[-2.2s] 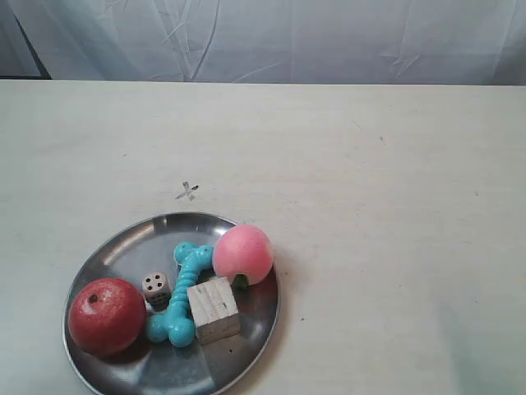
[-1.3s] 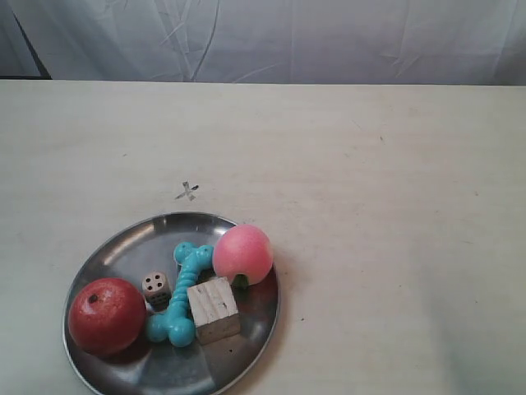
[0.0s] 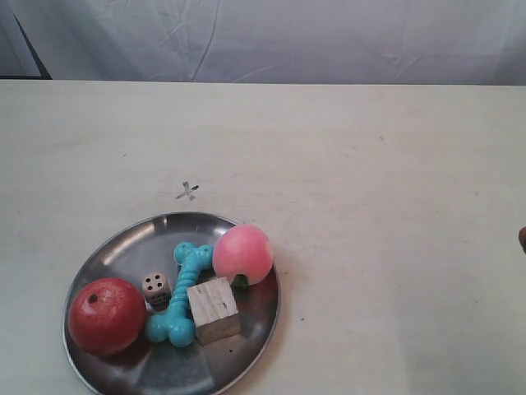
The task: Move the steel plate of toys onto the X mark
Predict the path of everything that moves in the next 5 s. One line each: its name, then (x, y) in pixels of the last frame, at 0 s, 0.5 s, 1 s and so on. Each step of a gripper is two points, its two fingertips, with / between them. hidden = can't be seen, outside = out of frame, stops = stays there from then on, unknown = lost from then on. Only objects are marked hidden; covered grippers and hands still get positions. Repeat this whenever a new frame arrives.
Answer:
robot's left gripper: outside outside outside outside (72, 262)/(72, 262) (69, 286)/(92, 265) (53, 298)/(80, 279) (54, 300)/(80, 281) (60, 299)/(87, 282) (69, 302)/(93, 288) (80, 302)/(88, 298)
robot's right gripper: outside (516, 243)/(516, 244) (515, 240)/(515, 240) (498, 220)/(498, 220) (370, 302)/(370, 302) (362, 298)/(385, 307) (347, 325)/(371, 332) (281, 306)/(305, 313) (255, 307)/(278, 314) (256, 311)/(278, 317) (267, 316)/(271, 318)

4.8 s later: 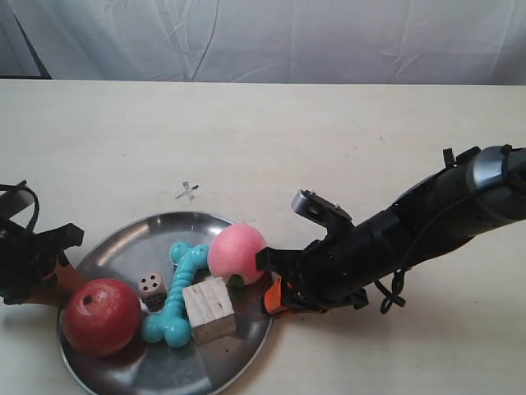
round steel plate of toys: (167, 306) (170, 303) (173, 301) (175, 237) (180, 192) (184, 189) (185, 191) stops
robot's left gripper: (73, 301)/(91, 290) (80, 303)/(87, 300) (84, 294)/(89, 292) (87, 230)/(91, 229) (112, 179)/(116, 177) (116, 187)/(120, 184) (111, 185)/(127, 177) (77, 152)/(91, 145) (12, 21)/(13, 20) outside outside
robot's right gripper: (267, 317)/(272, 318) (266, 318)/(270, 319) (267, 310)/(271, 311) (260, 247)/(265, 248) (256, 184)/(260, 185) (258, 194)/(262, 195) (252, 202)/(273, 206) (274, 174)/(295, 177) (314, 64)/(314, 64) (424, 62)/(425, 62) outside

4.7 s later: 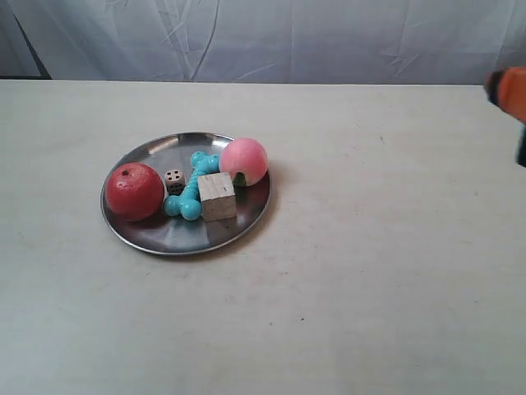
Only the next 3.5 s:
robot's right gripper: (492, 87)/(493, 87) outside outside outside outside stops

